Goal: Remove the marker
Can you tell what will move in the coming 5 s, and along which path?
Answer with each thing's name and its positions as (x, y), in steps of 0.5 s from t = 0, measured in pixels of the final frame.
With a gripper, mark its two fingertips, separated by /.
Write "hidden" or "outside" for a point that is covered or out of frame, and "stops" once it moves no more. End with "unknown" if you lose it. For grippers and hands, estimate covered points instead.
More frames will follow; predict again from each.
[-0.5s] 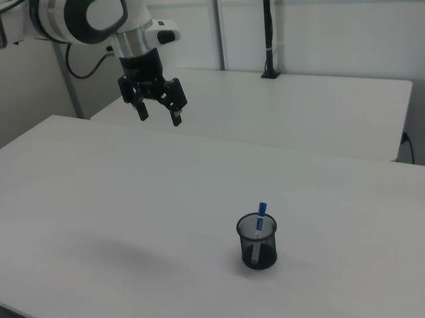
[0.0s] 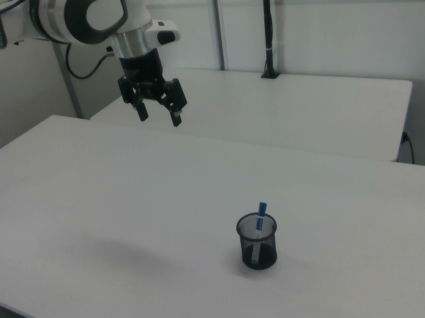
gripper: (178, 124)/(147, 120) (178, 124)/(147, 120) (182, 129)/(152, 124) (205, 147)/(173, 146) (241, 172)/(211, 167) (257, 188)/(230, 181) (267, 197)/(244, 190) (271, 203)/(250, 196) (268, 208)/(257, 204) (270, 209)/(262, 206) (271, 200)/(265, 199)

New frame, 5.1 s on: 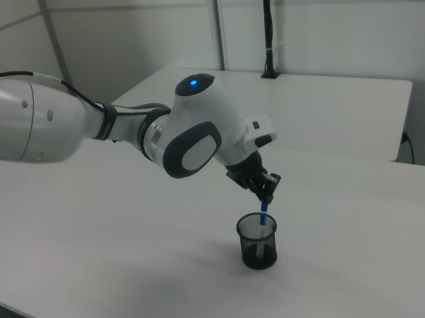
blue and white marker: (262, 227) (236, 213) (210, 198) (191, 190) (190, 204) (190, 218) (189, 229) (183, 228) (191, 230) (189, 229) (187, 229)
gripper: (271, 200)/(265, 198) (265, 186)/(259, 185) (240, 152)/(234, 151) (196, 164)/(190, 163) (197, 192)/(192, 191) (205, 203)/(200, 202) (212, 205)/(196, 201) (217, 185)/(193, 179) (199, 151)/(172, 144) (174, 133)/(149, 122) (165, 130)/(140, 120)

